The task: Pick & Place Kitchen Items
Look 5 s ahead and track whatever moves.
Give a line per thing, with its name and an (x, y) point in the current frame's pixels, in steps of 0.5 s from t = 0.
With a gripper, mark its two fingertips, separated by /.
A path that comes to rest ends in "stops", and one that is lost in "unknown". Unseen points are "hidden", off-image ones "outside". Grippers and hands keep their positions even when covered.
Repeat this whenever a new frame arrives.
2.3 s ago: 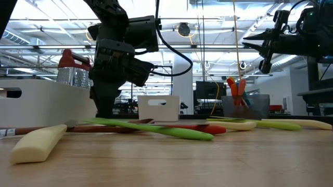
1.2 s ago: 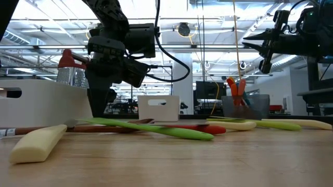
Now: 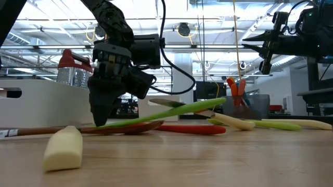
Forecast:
green silicone spatula: (162, 114) (157, 120) (147, 103) (131, 92) (128, 76) (164, 38) (184, 29) (183, 33) (187, 30) (187, 28) (188, 31)
cream-handled knife: (206, 113) (209, 121) (210, 119) (205, 123) (198, 124) stops
robot's left gripper: (97, 127)/(97, 127) (100, 114)/(101, 114) (102, 76)/(102, 76) (94, 64)/(94, 64) (99, 43)/(99, 43) (130, 16)/(130, 16) (149, 12)/(149, 12) (151, 15)/(151, 15) (154, 13)/(154, 13) (154, 11)/(154, 11) (155, 14)/(155, 14)
robot's right gripper: (242, 40)/(241, 43) (242, 40)/(241, 43) (242, 40)/(241, 43) (242, 40)/(241, 43) (242, 40)/(241, 44) (241, 28)/(240, 31) outside (218, 14)/(210, 20) (199, 38)/(194, 37) (188, 43)/(183, 41) (188, 45)/(187, 44)

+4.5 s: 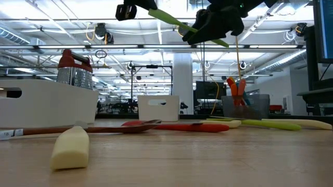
green silicone spatula: (187, 28) (188, 31) (193, 37) (210, 45) (221, 50) (232, 54) (242, 61) (249, 77) (250, 82) (246, 84) (241, 91)
robot's left gripper: (154, 11)/(154, 11) (155, 14)/(155, 14) (158, 23)/(158, 23) (154, 35)/(156, 32) (151, 48)/(153, 47) (159, 49)/(160, 49) (160, 56)/(160, 55) stops
robot's right gripper: (188, 43)/(183, 41) (188, 45)/(187, 44) (194, 52)/(194, 52) (209, 57)/(209, 57) (217, 53)/(217, 53) (220, 54)/(220, 54) (236, 70)/(236, 71) (240, 82)/(241, 82) (240, 84)/(241, 85) (233, 78)/(237, 83) (225, 73)/(230, 81)

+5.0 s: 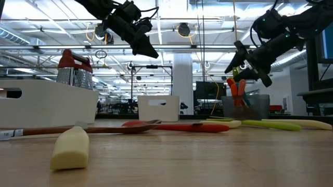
green silicone spatula: (241, 91) (234, 101) stops
robot's left gripper: (158, 57)/(158, 56) (156, 59)/(156, 58) (158, 56)/(158, 55) (158, 22)/(158, 19) outside outside outside outside outside outside outside
robot's right gripper: (225, 73)/(230, 81) (217, 56)/(219, 65) (211, 30)/(211, 42) (215, 13)/(213, 28) outside/(224, 5) outside outside (227, 3)/(219, 17) outside/(224, 7) stops

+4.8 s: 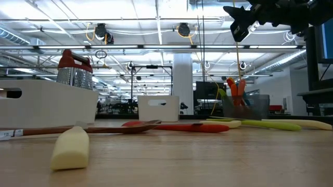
robot's right gripper: outside/(224, 7) outside/(224, 7) outside/(224, 7) outside/(224, 7) outside/(224, 7) outside/(224, 7) outside/(224, 7) outside/(224, 7) outside/(226, 5) outside outside

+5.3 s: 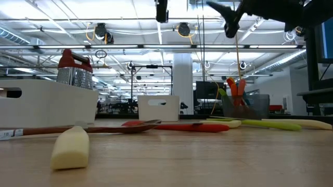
cream-handled knife: hidden hidden hidden hidden hidden hidden (200, 36) (174, 30) (160, 61) (162, 81) (162, 89)
robot's left gripper: outside outside outside outside (202, 3)/outside (183, 35)/(190, 17) (155, 32)/(161, 22) (125, 24)/(130, 18) (105, 15)/(109, 9) (98, 12)/(101, 6) (97, 14)/(100, 9)
robot's right gripper: outside/(206, 2) outside/(191, 3) outside/(190, 0) outside outside (192, 11)/(192, 17) (193, 34)/(194, 39) (169, 27)/(170, 32) (156, 54)/(156, 57) (156, 77)/(158, 80) (160, 82)/(161, 85)

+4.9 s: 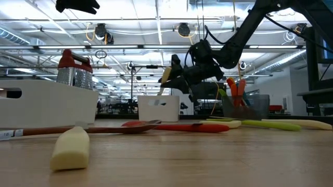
cream-handled knife: (162, 87) (161, 95) (159, 103) (158, 108) stops
robot's left gripper: (97, 13)/(100, 8) (97, 15)/(100, 11) (98, 15)/(101, 10) (99, 12)/(100, 5) (103, 14)/(105, 4) (117, 5)/outside outside outside (78, 10)/outside (56, 73)/(89, 63) (58, 79)/(88, 70)
robot's right gripper: (159, 81)/(160, 85) (160, 82)/(162, 87) (156, 79)/(159, 87) (154, 65)/(156, 75) (154, 32)/(153, 42) outside/(177, 6) outside (231, 27)/(231, 27) (231, 32)/(231, 32) stops

